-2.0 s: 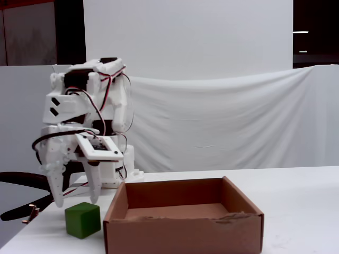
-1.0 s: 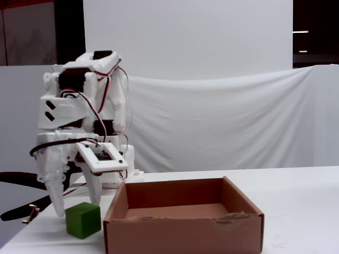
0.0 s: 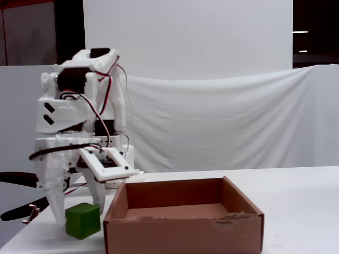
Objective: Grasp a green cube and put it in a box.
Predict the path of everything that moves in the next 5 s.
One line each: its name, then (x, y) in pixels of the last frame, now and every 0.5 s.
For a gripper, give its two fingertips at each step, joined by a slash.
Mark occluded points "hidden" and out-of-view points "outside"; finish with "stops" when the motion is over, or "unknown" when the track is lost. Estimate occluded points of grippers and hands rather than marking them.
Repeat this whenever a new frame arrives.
green cube: (83, 221) (79, 222) (76, 224) (77, 218) (90, 182) (118, 177) (145, 186) (147, 199) (149, 203) (150, 205) (150, 207)
white robot gripper: (61, 224)/(101, 214) (61, 227)/(97, 216) (61, 229)/(92, 218) (63, 224)/(93, 213) (77, 185)/(104, 178) (108, 181)/(131, 172) (136, 190)/(156, 180) (139, 205)/(157, 193) (142, 210)/(160, 197) (141, 210)/(160, 197) (130, 201)/(153, 194)

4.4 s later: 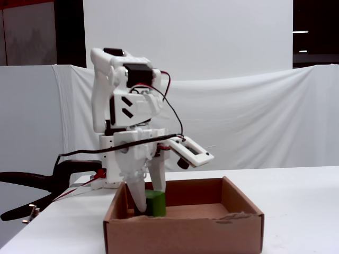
white robot gripper: (142, 211)/(160, 197) (137, 203)/(159, 194) (99, 194)/(127, 191) (74, 190)/(106, 190) (70, 193)/(101, 193) stops

